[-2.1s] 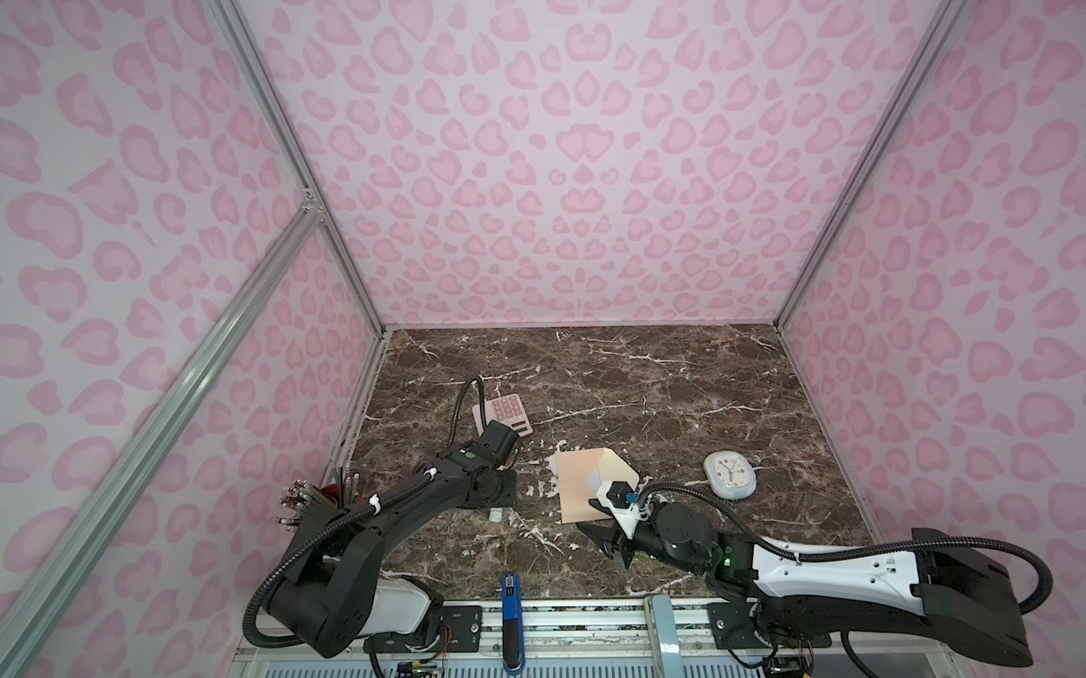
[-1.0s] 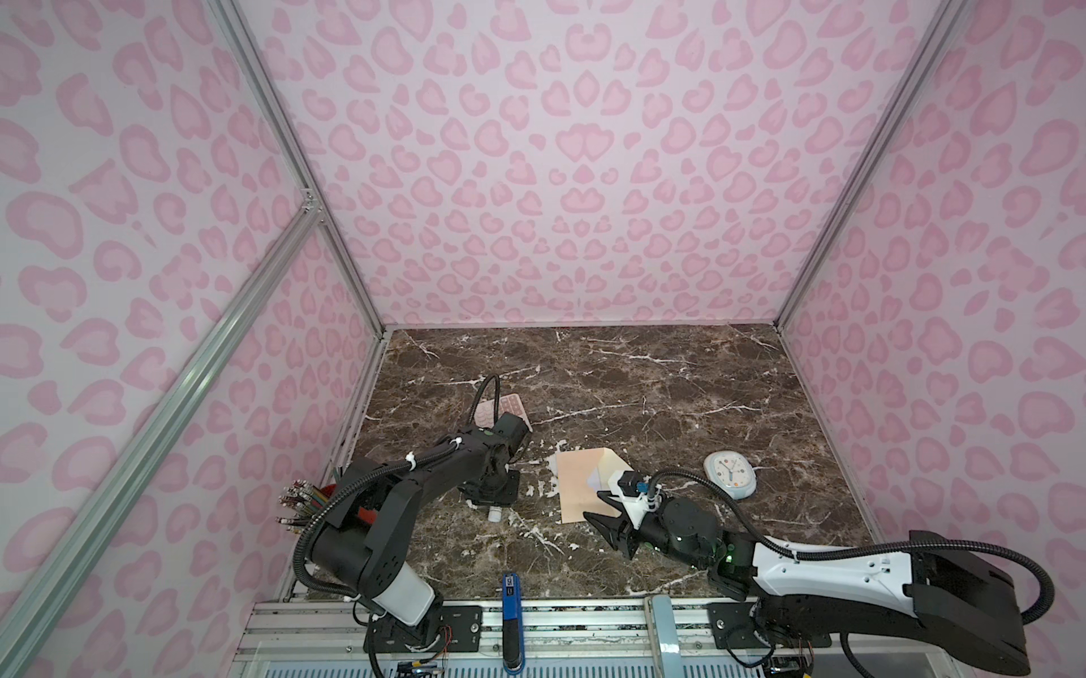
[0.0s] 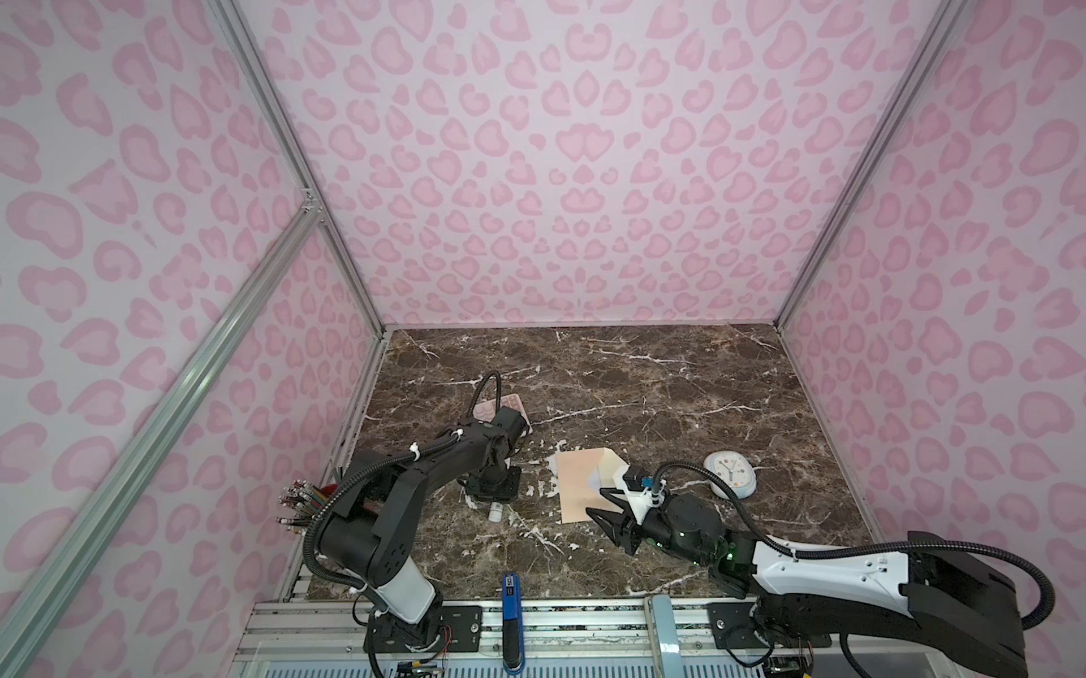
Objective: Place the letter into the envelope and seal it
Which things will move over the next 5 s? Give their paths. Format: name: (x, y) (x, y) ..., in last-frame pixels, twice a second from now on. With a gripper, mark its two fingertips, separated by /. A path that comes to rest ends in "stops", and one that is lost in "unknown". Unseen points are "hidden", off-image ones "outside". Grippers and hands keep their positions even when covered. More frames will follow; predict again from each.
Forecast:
white glue stick: (497, 503) (510, 492) (547, 475) (575, 467) (585, 466) (588, 465) (592, 463) (598, 465) stops
clear glue stick cap: (495, 515) (508, 502) (549, 464) (577, 451) (588, 450) (592, 450) (597, 448) (605, 442) (615, 432) hidden hidden
robot's left gripper: (494, 502)/(507, 503) (508, 485)/(520, 487) (543, 473)/(554, 478) (579, 461)/(588, 468) (588, 462)/(598, 469) (594, 462)/(604, 470) (597, 464)/(606, 471) (603, 460)/(612, 468) (608, 463)/(618, 471) (605, 472)/(615, 480) (602, 463)/(612, 472)
robot's right gripper: (588, 509)/(600, 492) (591, 504)/(604, 487) (609, 444)/(628, 431) (591, 441)/(614, 432) (585, 444)/(607, 437) (585, 444)/(602, 440) (592, 442)/(599, 441) (599, 437)/(607, 435) (607, 431)/(615, 430) (630, 407)/(639, 406) (679, 428)/(687, 429)

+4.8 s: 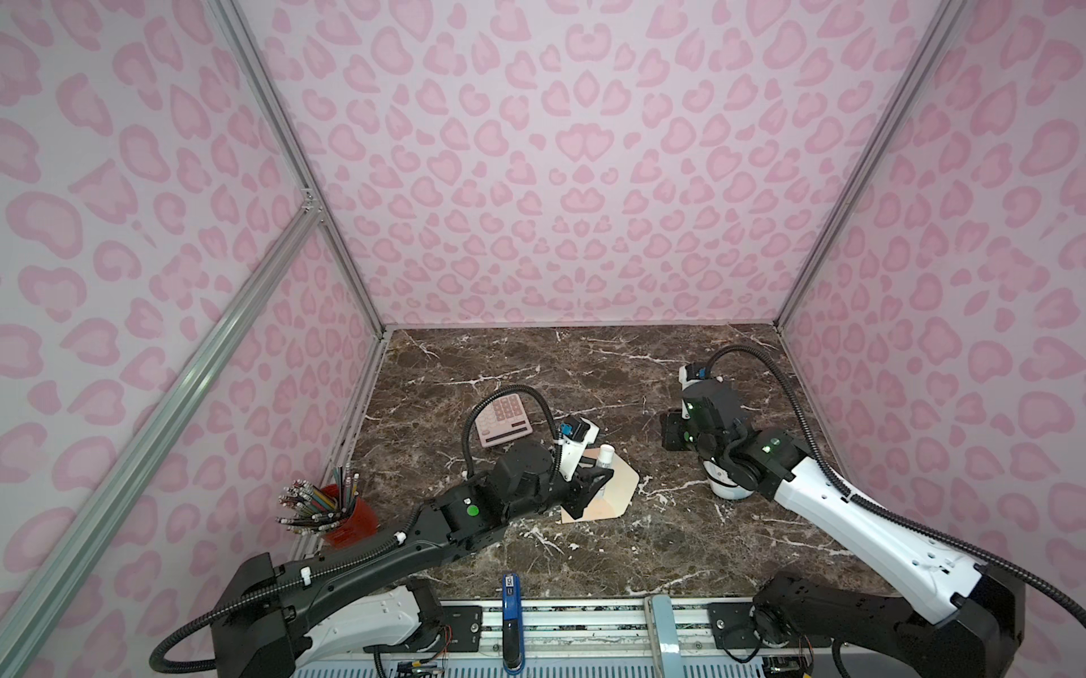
white glue stick: (602, 464) (606, 461) (609, 461) (606, 460) (604, 458) (600, 459) (590, 460) (560, 450) (565, 438) (571, 436) (576, 435)
robot's left gripper: (603, 464)/(613, 472) (606, 461)/(616, 470) (610, 460)/(620, 468) (607, 457)/(617, 466) (605, 456)/(614, 465) (601, 457)/(611, 466) (591, 457)/(600, 465) (561, 444)/(571, 451) (564, 430)/(573, 436) (573, 428)/(582, 434) (577, 427)/(587, 433)
robot's right gripper: (663, 417)/(671, 417) (679, 423)/(687, 424) (665, 418)/(673, 420) (666, 419)/(674, 421) (663, 420)/(673, 422) (660, 421)/(675, 424) (651, 401)/(672, 404) (630, 442)/(647, 433) (599, 498)/(613, 477) (579, 485)/(596, 463) (569, 464)/(588, 446)

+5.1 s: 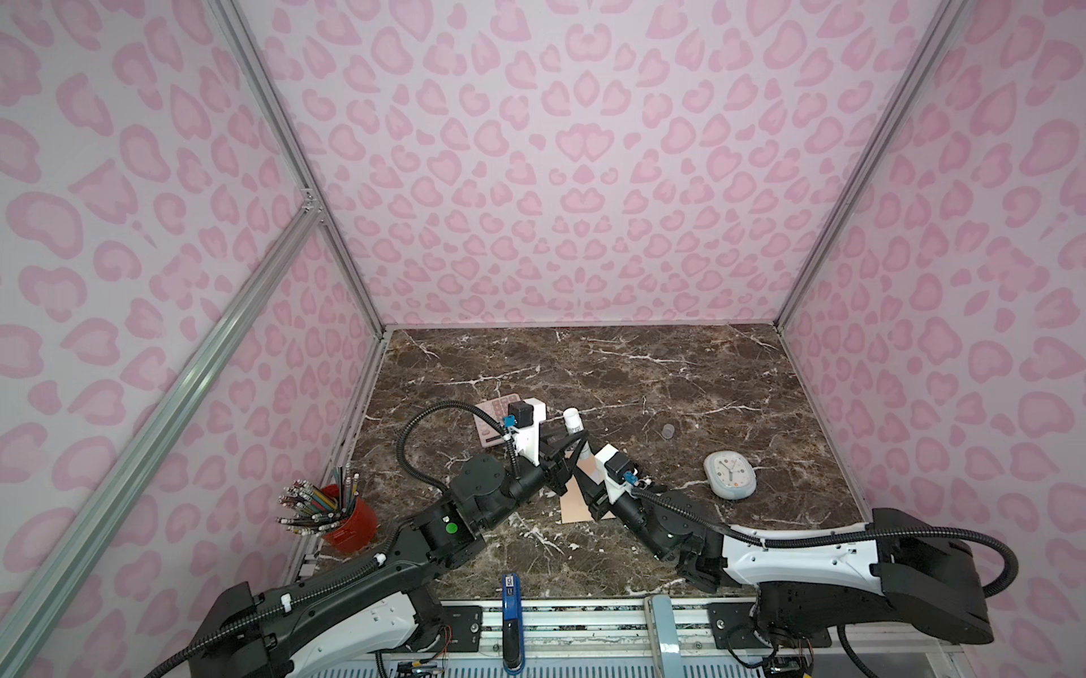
white glue stick: (577, 434) (575, 431) (577, 429) (574, 445) (574, 461) (559, 451) (548, 436) (548, 430) (550, 429) (554, 429) (560, 436)
robot's left gripper: (577, 426)/(587, 431) (576, 424)/(586, 429) (579, 423)/(589, 428) (577, 439)/(584, 448) (580, 463)/(585, 474) (566, 451)/(574, 459) (543, 426)/(554, 429) (547, 422)/(557, 424) stops
robot's right gripper: (568, 459)/(585, 444) (571, 451)/(582, 442) (574, 448)/(584, 441) (572, 464)/(578, 456) (576, 488)/(578, 479) (577, 479)/(589, 456) (557, 488)/(575, 465) (548, 459)/(569, 441) (549, 450)/(568, 436) stops

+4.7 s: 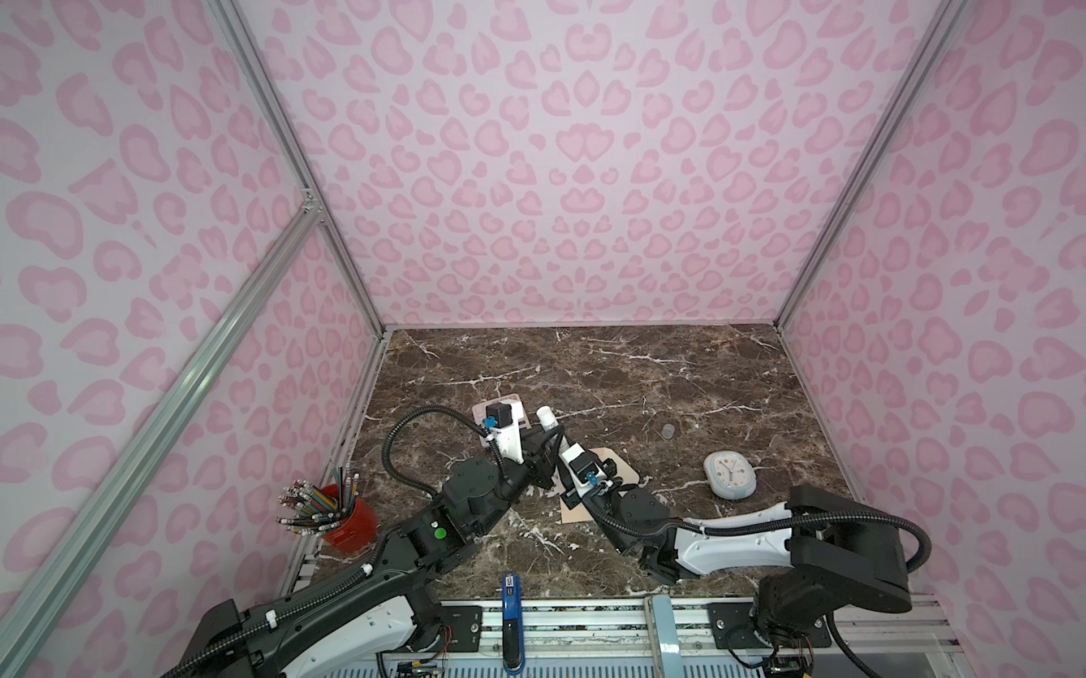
white glue stick: (555, 429) (562, 439) (569, 449) (574, 455) (561, 436) (551, 425) (557, 426) (562, 427) (563, 429) (567, 441) (571, 457)
robot's left gripper: (553, 424)/(563, 427) (555, 420)/(566, 423) (572, 429)/(580, 437) (583, 457)/(587, 469) (574, 436)/(581, 444) (550, 419)/(561, 423) (556, 420)/(567, 423) (561, 423)/(571, 426) (564, 423)/(575, 427) (571, 438)/(579, 446) (579, 455)/(585, 466)
robot's right gripper: (551, 447)/(563, 438) (554, 442)/(563, 435) (563, 456)/(570, 447) (581, 480)/(583, 470) (572, 488)/(584, 463) (561, 479)/(581, 457) (553, 456)/(575, 438) (556, 445)/(571, 433) (563, 441)/(570, 436) (565, 462)/(571, 453) (567, 481)/(571, 472)

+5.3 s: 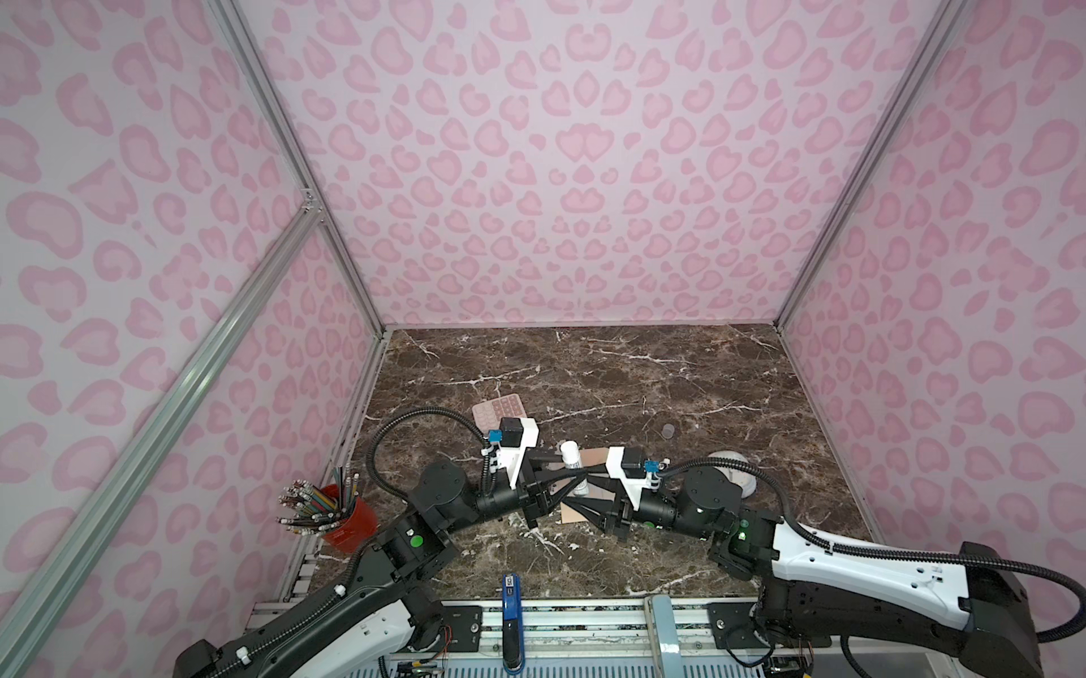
white glue stick: (574, 466) (565, 452) (557, 438) (550, 427) (553, 426) (561, 447) (571, 469) (549, 441) (540, 425) stops
robot's left gripper: (580, 459)/(585, 470) (546, 423)/(556, 428) (548, 422)/(558, 424) (550, 421)/(560, 424) (553, 420)/(563, 423) (568, 439)/(575, 448) (579, 466)/(582, 479) (549, 430)/(558, 436) (539, 418)/(550, 420) stops
robot's right gripper: (563, 495)/(571, 471) (560, 486)/(577, 460) (546, 454)/(563, 437) (546, 446)/(558, 436) (552, 442)/(559, 436) (558, 465)/(563, 457) (566, 493)/(568, 484) (564, 485)/(578, 462) (543, 455)/(563, 436) (537, 442)/(552, 429) (537, 441)/(548, 431)

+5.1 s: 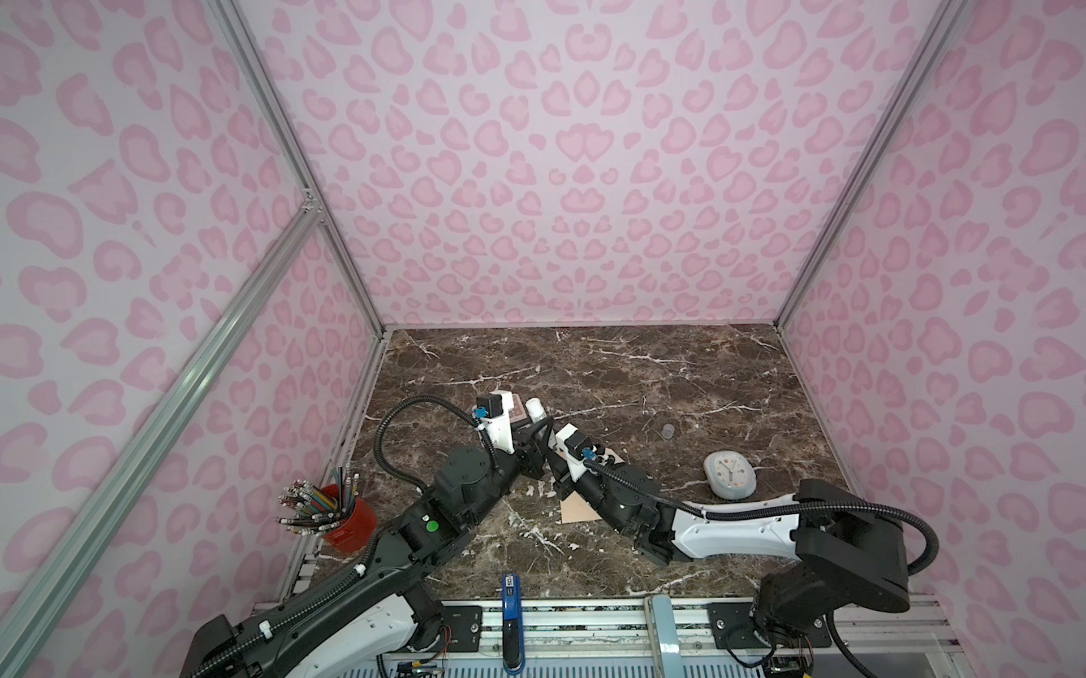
white glue stick: (541, 422) (551, 425) (563, 444) (567, 454) (555, 441) (546, 432) (540, 425) (542, 423) (547, 422) (562, 434) (575, 452)
robot's left gripper: (541, 416)/(552, 418) (550, 417)/(561, 419) (572, 439)/(578, 448) (583, 458)/(587, 469) (547, 423)/(556, 427) (536, 416)/(546, 418) (540, 417)/(549, 418) (542, 416)/(552, 417) (544, 416)/(554, 417) (565, 429)/(572, 435) (584, 452)/(588, 461)
robot's right gripper: (538, 440)/(548, 432) (546, 440)/(553, 433) (559, 465)/(562, 456) (571, 487)/(574, 473) (573, 493)/(586, 471) (551, 463)/(568, 445) (541, 450)/(556, 436) (541, 445)/(554, 433) (546, 441)/(555, 433) (565, 454)/(571, 445) (584, 478)/(587, 468)

